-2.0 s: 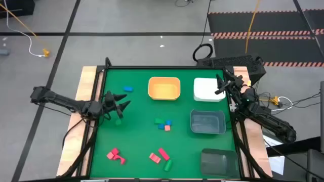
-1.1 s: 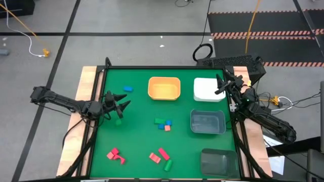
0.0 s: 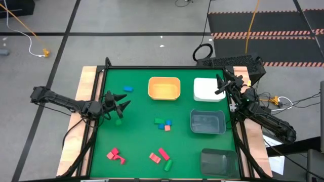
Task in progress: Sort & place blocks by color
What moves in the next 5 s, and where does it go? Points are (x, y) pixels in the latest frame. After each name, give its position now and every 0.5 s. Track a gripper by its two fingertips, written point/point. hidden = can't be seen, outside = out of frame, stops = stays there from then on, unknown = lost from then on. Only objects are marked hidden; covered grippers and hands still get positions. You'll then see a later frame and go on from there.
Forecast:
robot's left gripper: (128, 95)/(131, 101) (128, 95)/(131, 101) (128, 95)/(131, 101) (128, 95)/(131, 101) (128, 95)/(131, 100) (125, 89)/(126, 93) (123, 87)/(125, 89) (121, 80)/(122, 83) (120, 73)/(119, 76) (127, 73)/(127, 76) (126, 68)/(127, 72)
robot's right gripper: (215, 75)/(221, 72) (216, 74)/(223, 70) (218, 73)/(221, 71) (222, 71)/(222, 71) (223, 70)/(221, 72) (223, 70)/(221, 72) (222, 70)/(220, 72) (225, 69)/(221, 70) (213, 64)/(213, 63) (204, 60)/(201, 60) (194, 70)/(191, 66)

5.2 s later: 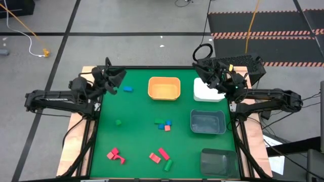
small blue block: (169, 122) (169, 122) (169, 122) (169, 122) (169, 122) (169, 122) (169, 122) (169, 122) (171, 114) (185, 97) (201, 87)
robot's left gripper: (126, 66)/(126, 71) (127, 71)/(127, 76) (131, 84)/(131, 90) (136, 100)/(135, 106) (141, 112)/(140, 118) (141, 110)/(139, 115) (141, 110)/(139, 115) (141, 109)/(139, 115) (140, 107)/(139, 113) (141, 98)/(141, 102) (141, 89)/(142, 94)
robot's right gripper: (196, 67)/(193, 64) (197, 84)/(192, 77) (175, 97)/(175, 90) (170, 120)/(170, 112) (169, 127)/(169, 118) (170, 126)/(170, 118) (168, 125)/(168, 118) (168, 123)/(168, 120) (167, 120)/(167, 117) (186, 94)/(188, 91) (203, 90)/(206, 88)

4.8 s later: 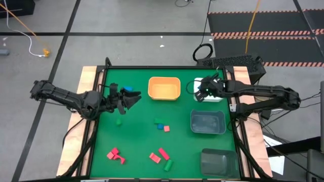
small blue block: (201, 87) hidden hidden (209, 96) (209, 96) (209, 96) (209, 96) (209, 96) (209, 96) hidden hidden
small green block: (118, 122) (118, 122) (118, 122) (118, 122) hidden hidden hidden hidden hidden hidden (157, 92)
robot's left gripper: (141, 92)/(141, 96) (141, 90)/(142, 95) (139, 94)/(143, 98) (131, 121)/(134, 125) (117, 120)/(122, 125) (115, 122)/(121, 126) (115, 119)/(120, 124) (114, 120)/(118, 124) (121, 119)/(124, 122) (151, 97)/(152, 99) (160, 93)/(161, 95)
robot's right gripper: (200, 89)/(203, 87) (205, 93)/(209, 90) (200, 96)/(206, 92) (188, 89)/(192, 86) (186, 84)/(190, 81) (186, 84)/(190, 81) (186, 84)/(190, 81) (186, 84)/(190, 81) (185, 85)/(188, 82) (179, 88)/(180, 84) (173, 97)/(173, 90)

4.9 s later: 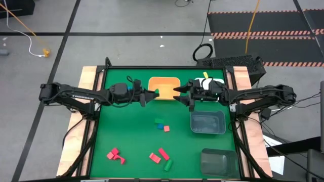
small green block: (157, 92) (159, 91) (160, 91) (167, 95) (169, 97) (170, 98) (170, 98) (170, 97) (170, 96) (170, 95) (175, 90)
robot's left gripper: (159, 93)/(159, 94) (161, 93)/(161, 93) (162, 93)/(162, 93) (170, 97)/(170, 97) stops
robot's right gripper: (173, 97)/(174, 89) (173, 96)/(174, 87) (173, 95)/(174, 86) (172, 101)/(172, 91) (171, 103)/(170, 92) (169, 104)/(168, 93) (168, 103)/(167, 92) (167, 101)/(167, 94) (167, 101)/(167, 95) (168, 100)/(167, 94) (171, 93)/(172, 87)

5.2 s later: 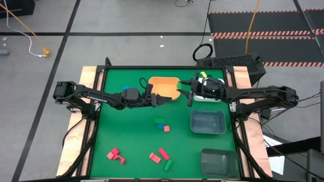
small green block: (179, 86) (190, 81) (195, 81) (199, 89) (201, 103) (202, 116) (201, 120) (199, 125) stops
robot's left gripper: (171, 99)/(172, 99) (171, 93)/(171, 93) (164, 68)/(165, 70) (151, 47)/(154, 50) (140, 37)/(143, 40) (140, 38)/(142, 40) (142, 39)/(144, 41) (153, 64)/(153, 67) (155, 90)/(153, 94) (152, 109)/(152, 115) (152, 112)/(153, 119)
robot's right gripper: (177, 88)/(178, 83) (188, 84)/(190, 79) (193, 82)/(196, 79) (201, 85)/(205, 85) (195, 101)/(199, 103) (201, 118)/(205, 120) (203, 119)/(209, 120) (202, 123)/(207, 123) (201, 122)/(204, 121) (200, 122)/(201, 119) (198, 119)/(199, 115)

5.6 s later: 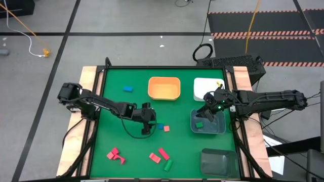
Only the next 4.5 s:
long green rectangular block: (159, 121) (159, 121) (159, 121) (159, 121) (161, 118) (165, 108) (168, 101) (170, 97) (170, 96) (170, 94)
robot's left gripper: (156, 117)/(156, 125) (156, 115)/(156, 122) (158, 116)/(157, 123) (158, 119)/(158, 124) (159, 118)/(159, 123) (162, 106)/(162, 110) (167, 97)/(168, 102) (168, 95)/(169, 100) (168, 94)/(169, 99) (168, 92)/(169, 97)
robot's right gripper: (196, 116)/(197, 112) (196, 116)/(197, 112) (196, 116)/(197, 112) (196, 116)/(197, 112) (196, 116)/(197, 112) (194, 111)/(196, 110) (190, 105)/(190, 105) (182, 100)/(182, 102) (176, 92)/(177, 94) (171, 91)/(171, 93)

